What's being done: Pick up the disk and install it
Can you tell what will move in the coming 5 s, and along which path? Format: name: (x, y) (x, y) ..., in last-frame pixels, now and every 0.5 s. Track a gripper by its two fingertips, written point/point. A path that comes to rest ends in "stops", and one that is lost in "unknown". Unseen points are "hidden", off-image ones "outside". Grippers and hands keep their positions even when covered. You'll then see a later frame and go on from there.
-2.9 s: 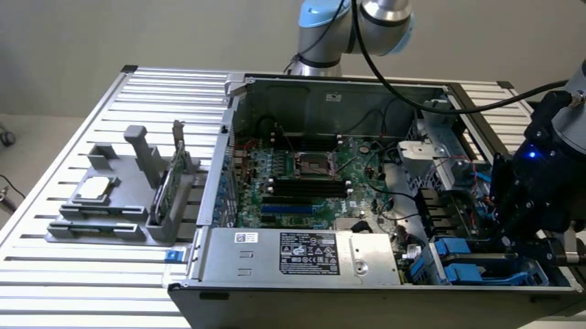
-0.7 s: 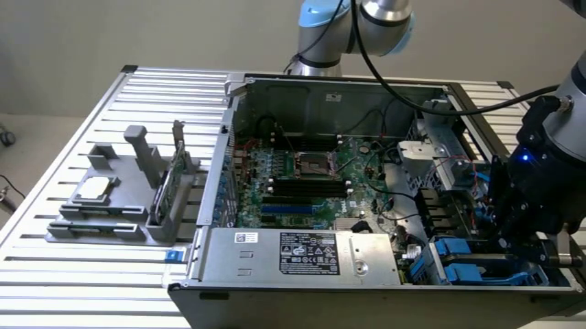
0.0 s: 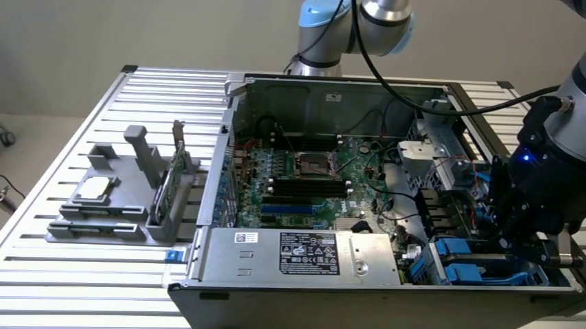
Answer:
gripper: (495, 248)/(492, 243) (494, 249)/(492, 244) (493, 250)/(491, 243) (501, 247)/(497, 235) (497, 244)/(493, 233) (486, 244)/(482, 232) (480, 244)/(476, 232) (480, 244)/(476, 232) (480, 244)/(476, 232) (480, 242)/(476, 230) (485, 237)/(481, 225)

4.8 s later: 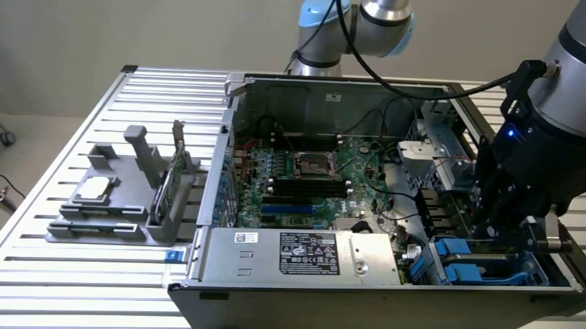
gripper: (483, 239)/(479, 227) (489, 233)/(484, 221) (490, 228)/(485, 216) (487, 222)/(482, 211) (488, 221)/(484, 210) (488, 223)/(484, 211) (488, 224)/(483, 213) (488, 226)/(484, 215) (487, 225)/(484, 217) (486, 224)/(484, 219) (486, 228)/(484, 223)

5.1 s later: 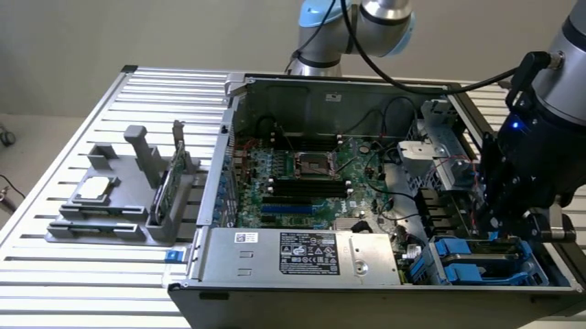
gripper: (486, 230)/(484, 225) (487, 236)/(485, 231) (487, 238)/(485, 233) (489, 239)/(487, 234) (486, 241)/(484, 236) stops

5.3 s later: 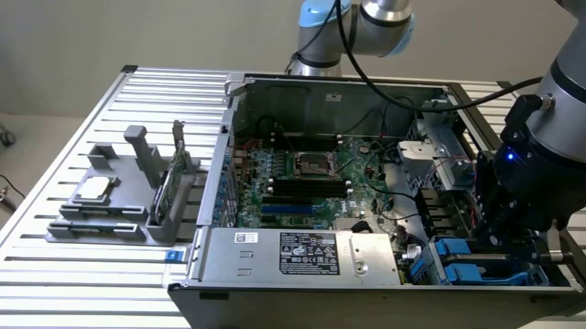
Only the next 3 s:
gripper: (485, 244)/(483, 239) (485, 246)/(482, 241) (485, 249)/(481, 240) (487, 253)/(479, 236) (481, 253)/(474, 236) (475, 249)/(469, 235) (473, 239)/(472, 238)

